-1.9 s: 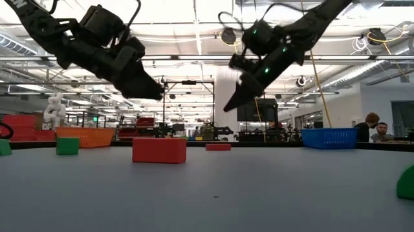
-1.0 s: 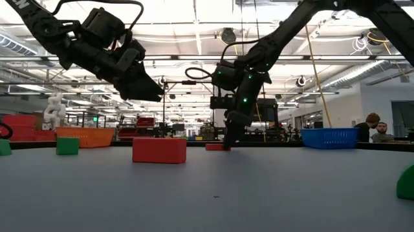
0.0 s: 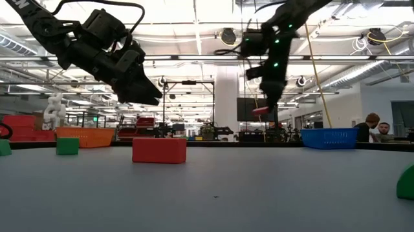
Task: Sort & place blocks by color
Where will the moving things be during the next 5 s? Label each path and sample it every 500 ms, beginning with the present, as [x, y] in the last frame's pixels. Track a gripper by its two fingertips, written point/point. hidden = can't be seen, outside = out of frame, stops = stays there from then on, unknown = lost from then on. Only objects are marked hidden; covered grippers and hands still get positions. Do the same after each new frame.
flat red block: [263, 110] [300, 113] hidden hidden hidden hidden hidden hidden hidden hidden hidden
flat orange block: hidden hidden hidden hidden hidden hidden hidden hidden [139, 123] [111, 116] hidden
robot's left gripper: [160, 103]/[163, 96] [160, 102]/[163, 95] [160, 102]/[163, 95] [156, 108]/[156, 105] [167, 123]/[167, 122] [167, 143]/[163, 142] [169, 153]/[165, 155] [163, 150]/[162, 151] [130, 119]/[132, 120] [102, 115]/[107, 117] [97, 116]/[106, 118]
robot's right gripper: [272, 111]/[273, 108] [315, 106]/[318, 103] [327, 121]/[335, 115] [297, 106]/[306, 105] [255, 73]/[262, 80] [229, 44]/[233, 55] [241, 29]/[244, 41] stops

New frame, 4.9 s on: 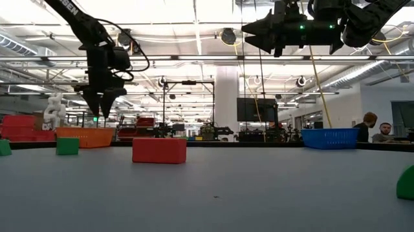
green block: [67, 146] [67, 146] [67, 146] [67, 146] [67, 146] [67, 146] [75, 146] [150, 99] [194, 53] [222, 127] [231, 148]
robot's left gripper: [98, 116]/[107, 118] [105, 115]/[112, 115] [96, 106]/[98, 105] [65, 115]/[66, 116] [62, 126]/[65, 128] [61, 146]/[65, 149] [72, 152]/[74, 153] [156, 108]/[156, 110] [203, 51]/[204, 52] [209, 47]/[209, 48] [188, 85]/[188, 87]
robot's right gripper: [242, 29]/[245, 39] [242, 29]/[245, 39] [242, 30]/[245, 40] [244, 28]/[247, 39] [250, 27]/[252, 38] [250, 27]/[253, 38] [251, 24]/[254, 36] [245, 39]/[249, 56] [230, 45]/[230, 66] [221, 46]/[220, 68] [233, 91]/[231, 106]

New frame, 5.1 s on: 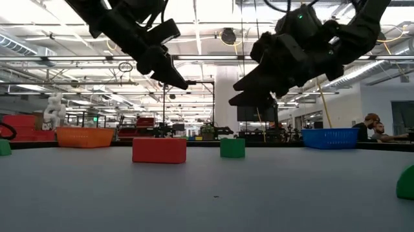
green block: [232, 148] [232, 148] [236, 148] [245, 148] [250, 148] [250, 148] [289, 127] [336, 101] [384, 75] hidden hidden
robot's left gripper: [188, 86]/[188, 88] [184, 89]/[189, 88] [183, 91]/[187, 91] [180, 95]/[183, 95] [179, 96]/[182, 95] [179, 96]/[182, 95] [179, 95]/[182, 95] [179, 96]/[182, 95] [185, 88]/[188, 89] [192, 74]/[196, 74] [195, 69]/[199, 68]
robot's right gripper: [234, 89]/[230, 103] [237, 104]/[239, 111] [220, 133]/[226, 136] [231, 158]/[237, 156] [238, 161]/[244, 159] [250, 157]/[253, 155] [245, 153]/[250, 151] [254, 148]/[254, 147] [397, 67]/[385, 90] outside outside

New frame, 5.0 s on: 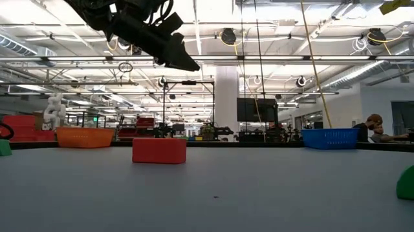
small red block: hidden hidden hidden hidden hidden [388, 119] [320, 99] [325, 104] [327, 106] hidden hidden
robot's right gripper: outside outside outside outside outside [393, 125]/[393, 130] [313, 100]/[318, 100] [329, 111]/[335, 109] [323, 110]/[330, 108] [313, 111]/[324, 112] [342, 121]/[351, 125]

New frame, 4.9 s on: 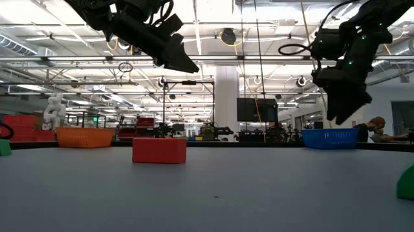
robot's right gripper: [329, 118]/[337, 122] [379, 120]/[395, 125] outside outside outside outside outside outside outside outside outside

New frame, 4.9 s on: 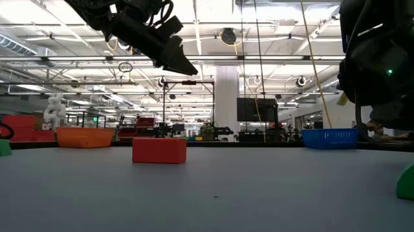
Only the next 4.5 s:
orange wedge block: hidden hidden [343, 108] [252, 64] [224, 57] [218, 50] [212, 43] [194, 51] [177, 59] [135, 79]
robot's left gripper: [193, 73]/[197, 73] [193, 73]/[197, 73] [193, 73]/[197, 73] [197, 69]/[199, 71] [203, 59]/[201, 67] [209, 40]/[209, 52] [209, 46]/[210, 53] [206, 49]/[207, 55] [174, 62]/[177, 67] [126, 81]/[130, 84]
robot's right gripper: outside outside [354, 97]/[354, 97] [266, 60]/[266, 60] [236, 56]/[236, 56] [225, 46]/[225, 46] [222, 46]/[222, 46] [221, 42]/[221, 43] [228, 29]/[229, 38] [227, 24]/[227, 31]

